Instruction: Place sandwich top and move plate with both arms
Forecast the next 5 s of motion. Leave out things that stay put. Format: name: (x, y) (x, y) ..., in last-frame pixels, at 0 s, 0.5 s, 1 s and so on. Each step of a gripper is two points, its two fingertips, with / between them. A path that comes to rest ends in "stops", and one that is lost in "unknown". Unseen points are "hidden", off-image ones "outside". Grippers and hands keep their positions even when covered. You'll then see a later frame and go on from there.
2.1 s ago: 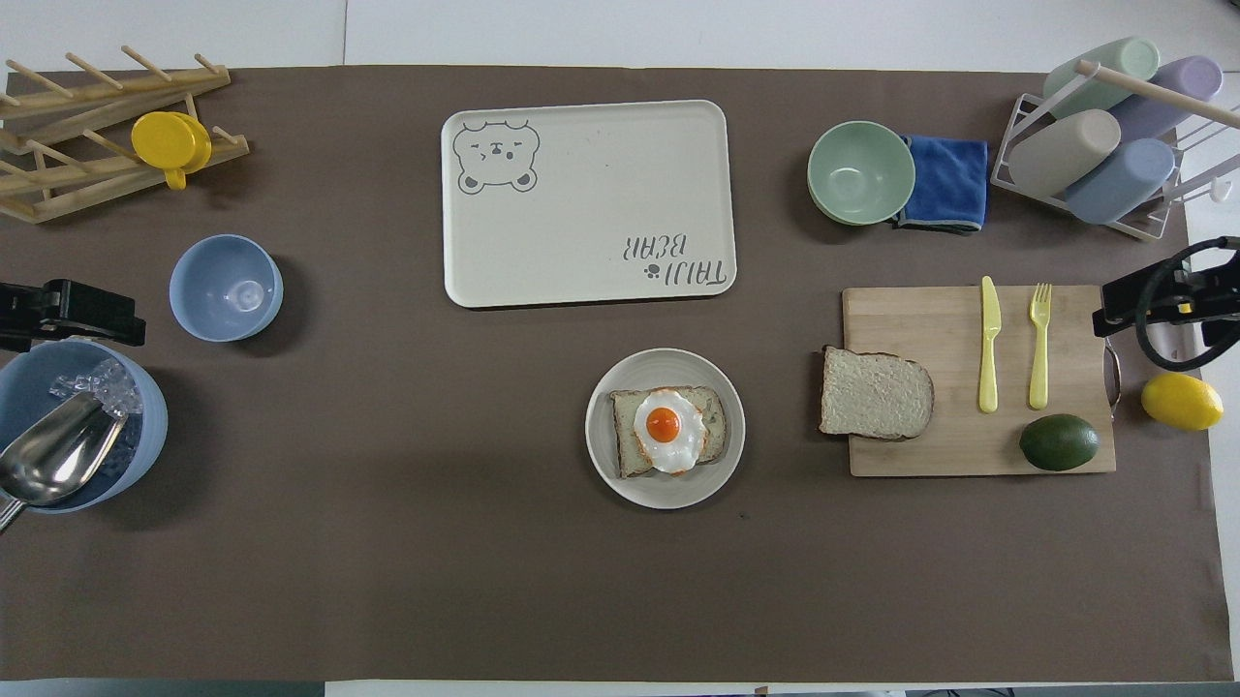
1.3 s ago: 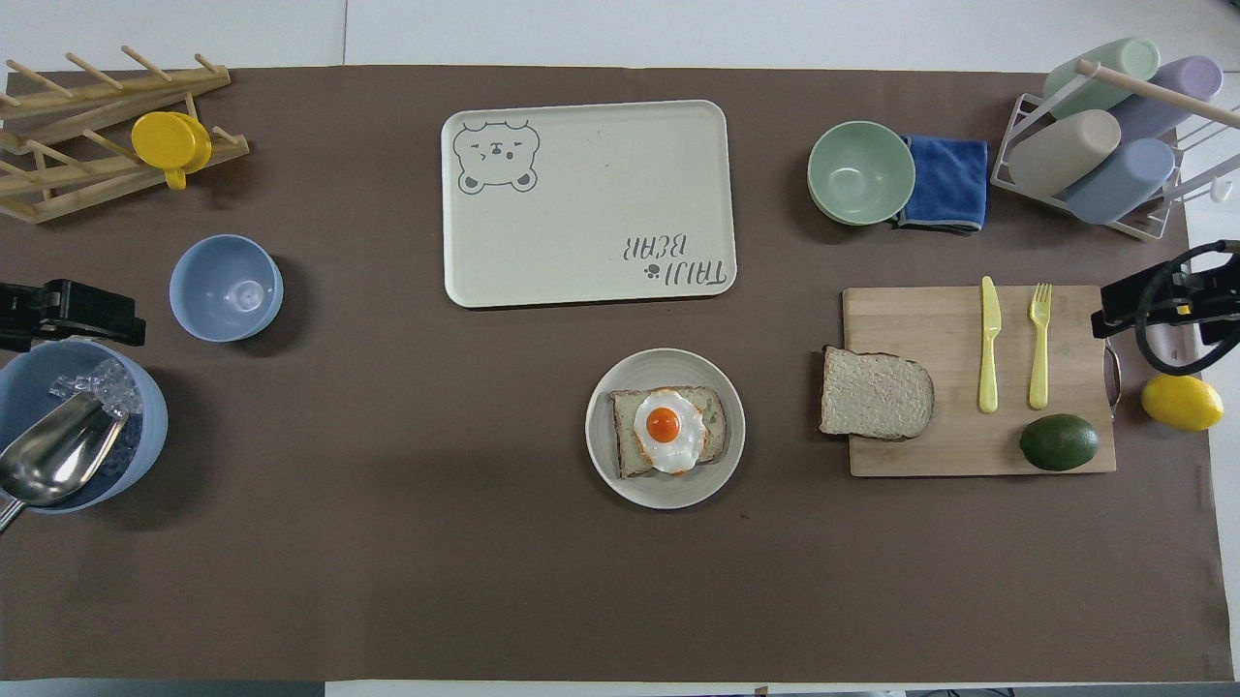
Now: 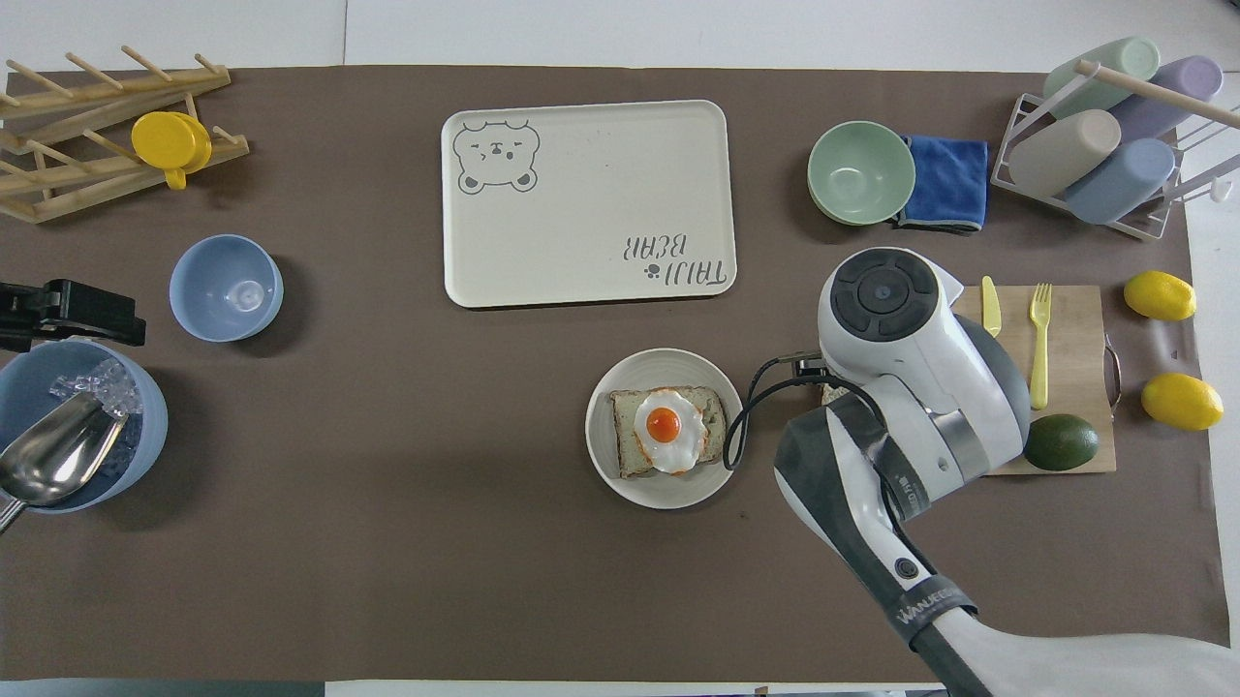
robot's right gripper: (867, 385)/(793, 389) (862, 390)/(790, 392) (879, 389)/(810, 391) (862, 389)/(833, 389) (841, 389)/(833, 390) (727, 404)/(727, 404) (752, 397)/(752, 397) (751, 406)/(751, 406) (735, 413)/(735, 413) (715, 409)/(683, 415) (679, 401)/(622, 407)

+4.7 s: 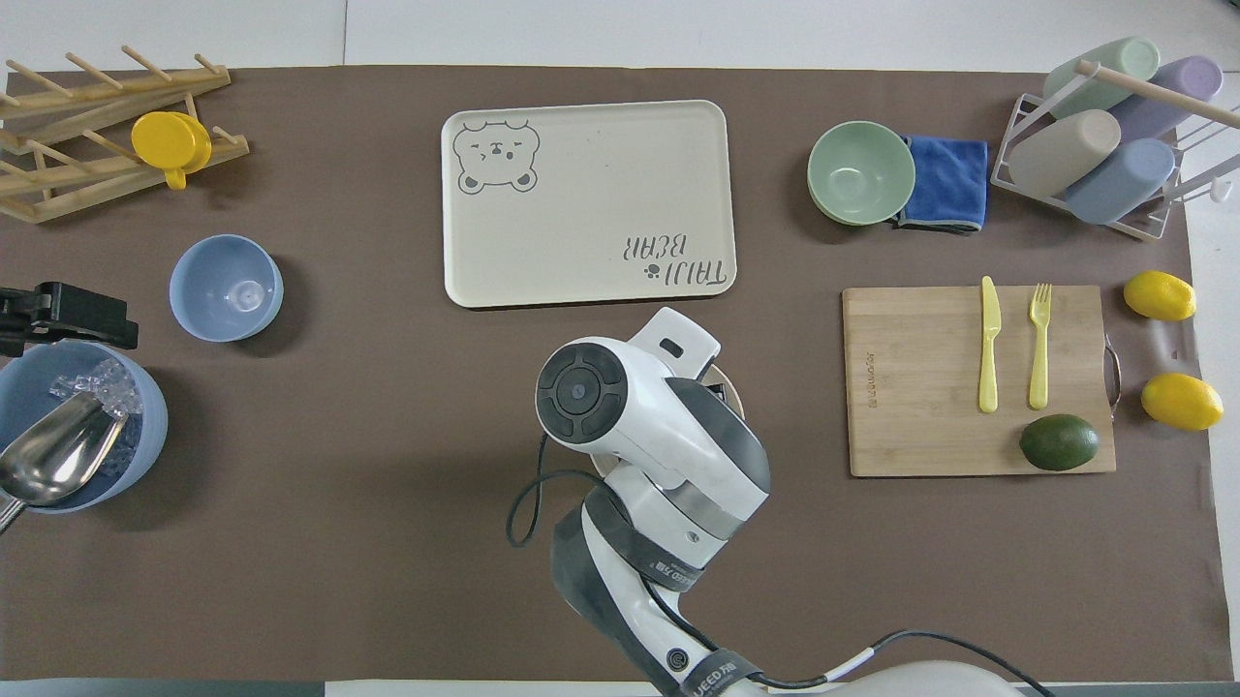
robot's left gripper: (123, 334)/(14, 343) (125, 336)/(17, 345) (130, 338)/(24, 348) (243, 338)/(152, 349) (415, 340)/(339, 351) (535, 365)/(469, 375) (580, 384)/(516, 393) (602, 403)/(538, 409) (620, 417)/(554, 421) (611, 413)/(554, 418) (599, 418)/(565, 421)
robot's right gripper: (704, 402)/(658, 410) (672, 401)/(609, 405) (766, 347)/(684, 347) (982, 351)/(879, 344) (1104, 341)/(995, 337) (1119, 346)/(1008, 341) (1182, 352)/(1069, 346) (1203, 348)/(1092, 346) (1227, 346)/(1117, 346) (1222, 319)/(1113, 319) (1203, 317)/(1098, 317)

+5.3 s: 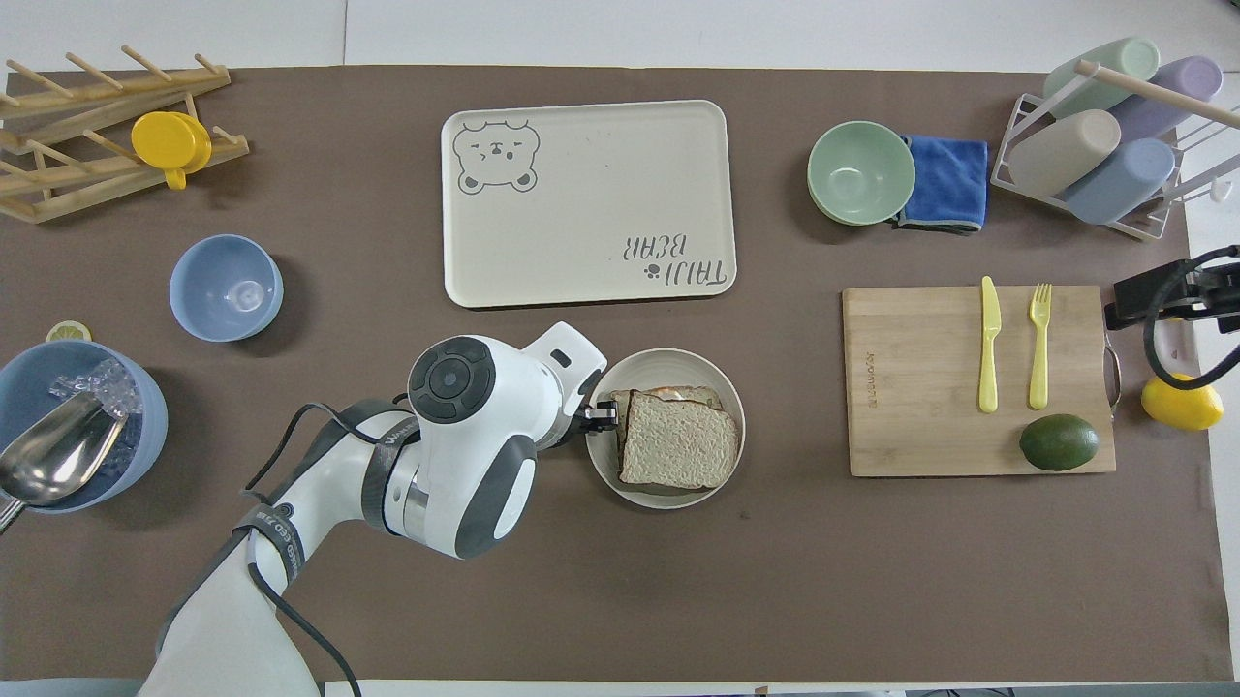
plain bread slice: (680, 441) (678, 433) (670, 421) (617, 323) (575, 226) (586, 200) (596, 202) stops
round white plate: (665, 428) (662, 421) (652, 410) (601, 315) (559, 222) (573, 198) (585, 200) stops
bread slice with fried egg: (666, 430) (664, 423) (654, 414) (602, 320) (559, 229) (573, 204) (585, 206) stops
robot's left gripper: (599, 418)/(568, 421) (588, 421)/(584, 421) (582, 415)/(579, 416) (501, 311)/(498, 312) (474, 239)/(471, 240) (500, 219)/(498, 220) (520, 228)/(517, 229) (484, 190)/(436, 222) (317, 191)/(241, 231) (175, 242)/(80, 280) (122, 319)/(12, 336)

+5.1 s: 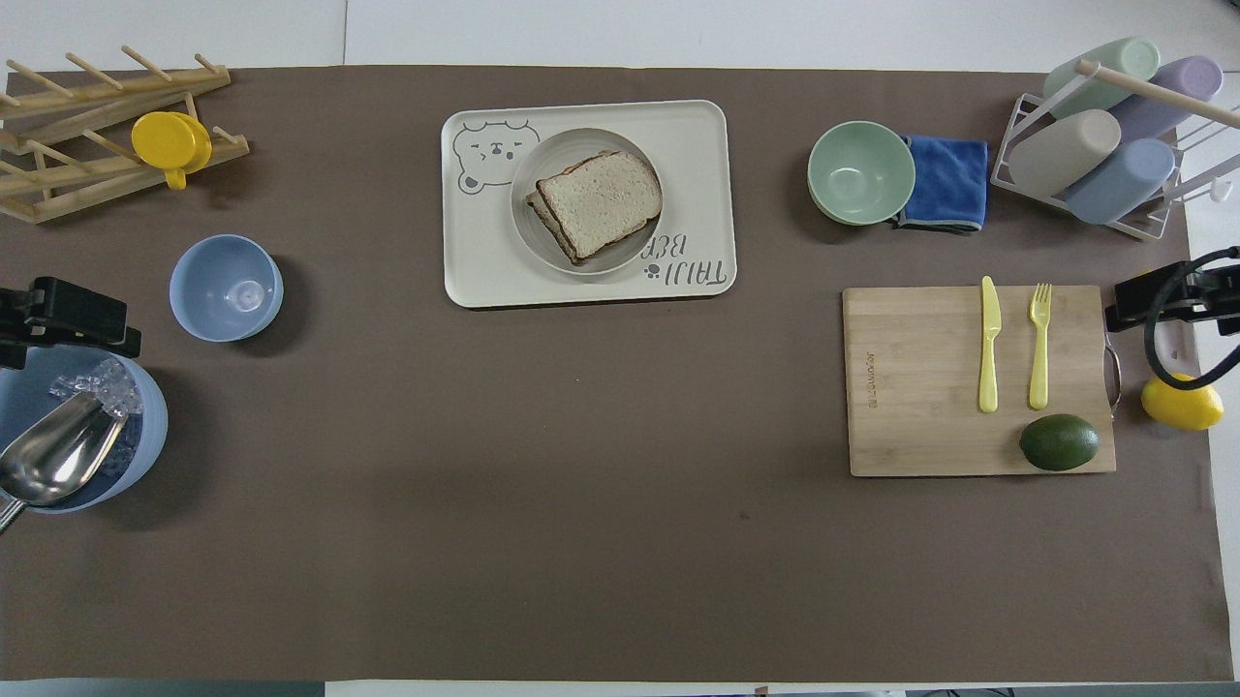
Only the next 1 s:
robot's left gripper: (126, 341)/(16, 354) (155, 340)/(53, 351) (132, 332)/(24, 342)

